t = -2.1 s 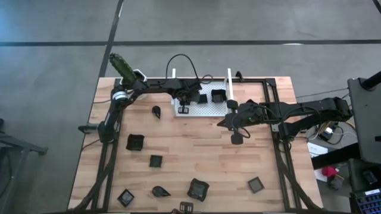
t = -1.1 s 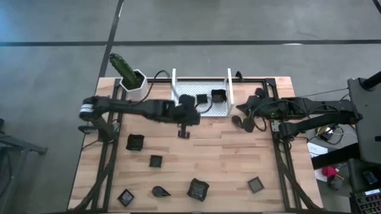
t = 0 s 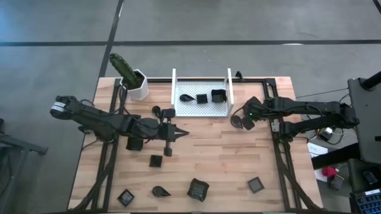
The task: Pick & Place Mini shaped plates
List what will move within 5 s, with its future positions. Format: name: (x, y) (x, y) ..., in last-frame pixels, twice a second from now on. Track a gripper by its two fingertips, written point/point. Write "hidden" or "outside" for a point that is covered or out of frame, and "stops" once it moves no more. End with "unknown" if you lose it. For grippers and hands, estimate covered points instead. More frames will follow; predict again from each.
black wavy square plate: (251, 107) (251, 107) (251, 107) (251, 107) (251, 107) (251, 107) (251, 100) (238, 94) (223, 93) (218, 94) (218, 95)
robot's right gripper: (251, 114)/(251, 113) (249, 114)/(251, 112) (247, 114)/(250, 112) (248, 116)/(250, 114) (247, 116)/(248, 115) (248, 114)/(248, 114) (253, 103)/(253, 103) (236, 89)/(236, 89) (215, 96)/(215, 96) (214, 99)/(214, 99) (218, 98)/(218, 98)

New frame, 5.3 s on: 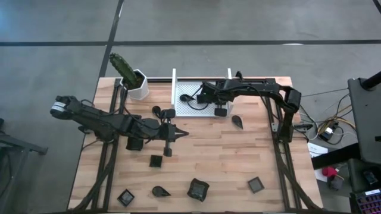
robot's left gripper: (188, 133)/(188, 133) (188, 133)/(188, 133) (188, 133)/(188, 133) (188, 133)/(188, 133) (188, 133)/(188, 133) (188, 133)/(188, 133) (178, 143)/(178, 143) (166, 157)/(166, 157) (163, 156)/(162, 158) (157, 154)/(157, 158) (157, 156)/(156, 159)
robot's right gripper: (219, 100)/(219, 100) (220, 100)/(220, 100) (220, 100)/(220, 100) (220, 101)/(220, 99) (219, 98)/(219, 98) (222, 103)/(222, 103) (232, 123)/(232, 123) (231, 126)/(231, 126) stops

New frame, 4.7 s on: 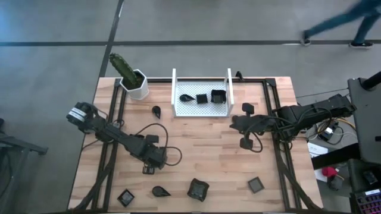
small black square plate: (156, 161) (158, 163) (170, 150) (189, 128) (200, 107) (204, 94) (204, 97) (203, 98) stops
robot's left gripper: (157, 155)/(156, 159) (157, 158)/(156, 158) (172, 155)/(172, 155) (191, 129)/(191, 129) (198, 100)/(198, 100) (202, 89)/(202, 89) (202, 92)/(202, 92) (201, 93)/(201, 93) (201, 93)/(201, 93) (200, 93)/(200, 93) (199, 90)/(199, 92)

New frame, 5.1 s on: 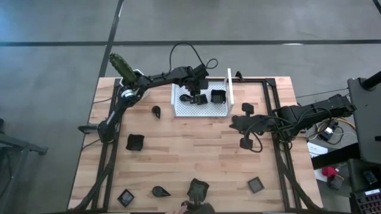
black teardrop plate: (238, 122) (238, 122) (238, 122) (238, 122) (238, 122) (237, 122) (236, 122) (235, 122) (225, 125) (210, 130) (202, 137)
robot's left gripper: (198, 89)/(199, 91) (204, 100)/(204, 102) (202, 130)/(201, 132) (196, 137)/(195, 140) stops
robot's right gripper: (230, 127)/(230, 127) (230, 127)/(230, 127) (240, 126)/(240, 126) (244, 125)/(244, 125) (245, 122)/(247, 121) (241, 122)/(242, 121) (239, 125)/(241, 125) (238, 124)/(238, 124) (228, 125)/(228, 125) (214, 129)/(214, 129) (203, 136)/(203, 136)

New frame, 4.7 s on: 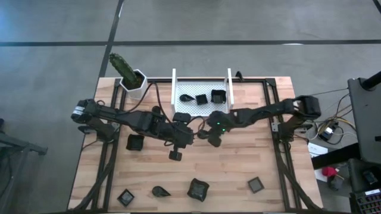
black teardrop plate: (204, 135) (200, 138) (199, 138) (199, 138) (199, 138) (199, 138) (199, 138) (199, 138) (200, 138) (200, 137) (198, 127)
robot's left gripper: (194, 138)/(193, 141) (193, 140)/(192, 142) (193, 140)/(192, 142) (192, 140)/(191, 142) (191, 142)/(191, 145) (194, 134)/(194, 136) (195, 133)/(195, 135) (197, 132)/(197, 134) (197, 133)/(198, 135) (198, 133)/(198, 133) (198, 114)/(198, 114)
robot's right gripper: (208, 133)/(208, 133) (202, 136)/(202, 136) (202, 136)/(202, 136) (204, 136)/(205, 134) (217, 132)/(217, 130) (227, 131)/(227, 129) stops

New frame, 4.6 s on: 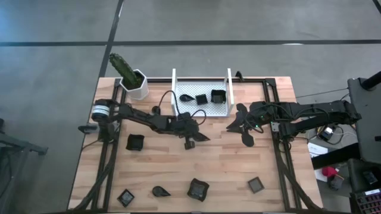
black teardrop plate: (201, 137) (197, 124) (194, 112) (190, 99) (189, 99) (188, 98) (187, 98) stops
robot's left gripper: (198, 132)/(198, 132) (197, 108)/(197, 108) (188, 93)/(188, 93) (188, 93)/(188, 93) (187, 94)/(187, 94) (186, 93)/(186, 93) (188, 87)/(188, 87) (184, 92)/(184, 92) (185, 94)/(185, 94) (182, 90)/(182, 90) (181, 91)/(181, 91)

